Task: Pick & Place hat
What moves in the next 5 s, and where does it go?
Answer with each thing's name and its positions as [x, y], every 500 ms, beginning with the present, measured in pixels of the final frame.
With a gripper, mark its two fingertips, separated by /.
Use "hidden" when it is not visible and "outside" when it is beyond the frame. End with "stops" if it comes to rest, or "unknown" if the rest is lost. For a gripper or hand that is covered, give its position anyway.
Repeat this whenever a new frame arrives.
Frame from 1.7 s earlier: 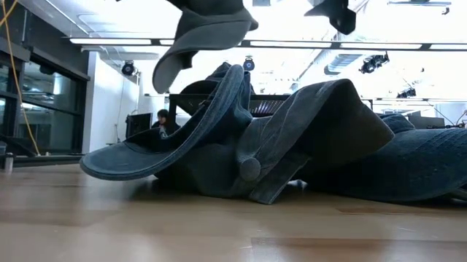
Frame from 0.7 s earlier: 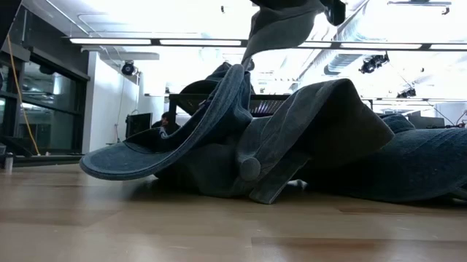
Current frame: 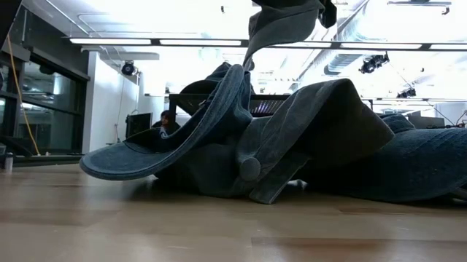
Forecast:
gray baseball cap: [283, 17] [279, 18] [275, 18] [272, 19] [271, 19] [271, 19] [273, 19] [281, 24] [301, 30] [295, 30] [291, 39]
robot's left gripper: [269, 7]/[269, 7] [267, 8]/[267, 8] [264, 6]/[264, 6] [260, 4]/[260, 4] [260, 3]/[260, 3] [260, 3]/[260, 3] [260, 3]/[260, 3] [257, 2]/[266, 1] outside outside outside

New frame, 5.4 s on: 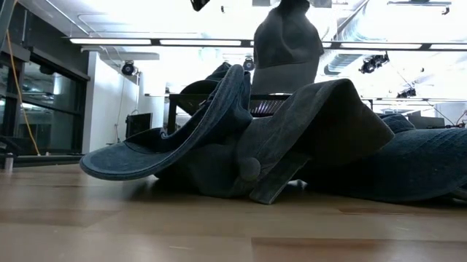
gray baseball cap: [287, 50] [285, 58] [281, 58] [276, 59] [271, 70] [270, 75] [270, 79] stops
robot's left gripper: outside outside outside outside [229, 0]/outside outside [232, 3]/outside [232, 3]/outside [229, 7]/outside [212, 22]/[215, 11] [206, 9]/outside
robot's right gripper: [279, 9]/[278, 10] [270, 33]/[270, 33] [270, 22]/[270, 22] [267, 25]/[266, 25] [263, 51]/[262, 51] [261, 72]/[260, 72] [261, 84]/[261, 85] [265, 79]/[264, 81] [274, 46]/[275, 50] [285, 8]/[288, 18] [293, 8]/[295, 19]

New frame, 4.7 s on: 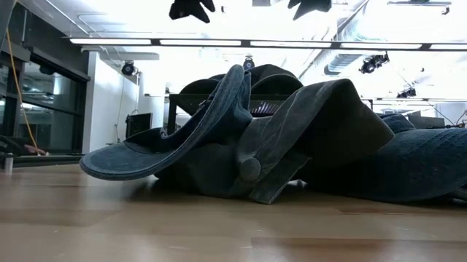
blue denim cap: [182, 127] [182, 127] [182, 127] [182, 127] [182, 127] [182, 127] [178, 128] [186, 109] [241, 48] [277, 7] hidden
crumpled gray baseball cap: [281, 144] [281, 144] [281, 144] [281, 144] [281, 144] [281, 144] [278, 145] [278, 146] [297, 145] [310, 144] [310, 144]
robot's left gripper: [207, 21]/[212, 11] [207, 7]/outside [209, 41]/[222, 31] [220, 62]/[236, 49] [234, 58]/[255, 39] [225, 87]/[258, 65] [209, 109]/[241, 94] [216, 99]/[218, 98] [241, 15]/[242, 14] outside outside
robot's right gripper: [289, 8]/[293, 19] [294, 9]/[296, 20] outside/[324, 8] outside outside outside/[466, 3] outside/[463, 1] outside outside outside outside

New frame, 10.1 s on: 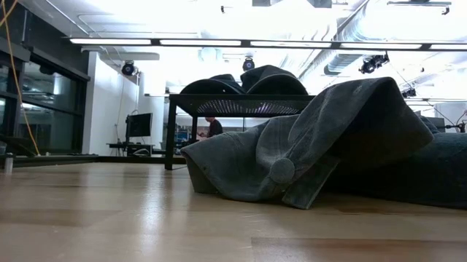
blue denim cap: hidden hidden [271, 1] [171, 2] [212, 22] [216, 39] [213, 35] [203, 29] [200, 27] [207, 42] [212, 53]
robot's left gripper: outside outside outside outside outside [203, 15]/[203, 15] [200, 9]/[200, 9] [190, 0]/[190, 0] [189, 6]/[189, 6] [197, 18]/[197, 18] [202, 33]/[202, 33]
robot's right gripper: outside outside outside outside outside/[310, 3] [305, 12]/[308, 18] [306, 17]/[310, 22] stops

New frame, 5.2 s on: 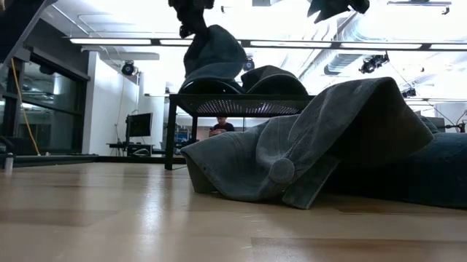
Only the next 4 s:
blue denim cap: [214, 57] [220, 57] [223, 64] [223, 67] [224, 71] stops
robot's left gripper: [209, 37]/[209, 37] [214, 40]/[214, 40] [220, 49]/[220, 49] [224, 67]/[224, 67] [223, 69]/[226, 66] [217, 62]/[222, 55] [209, 45]/[215, 38] [205, 20]/[212, 10] [203, 4]/outside
robot's right gripper: [306, 18]/[313, 23] [307, 19]/[314, 23] [310, 21]/[317, 25] [304, 30]/[311, 34] [300, 28]/[308, 31] [298, 26]/[304, 30] [300, 19]/[305, 24] [313, 17]/[316, 23] [332, 16]/[336, 25]

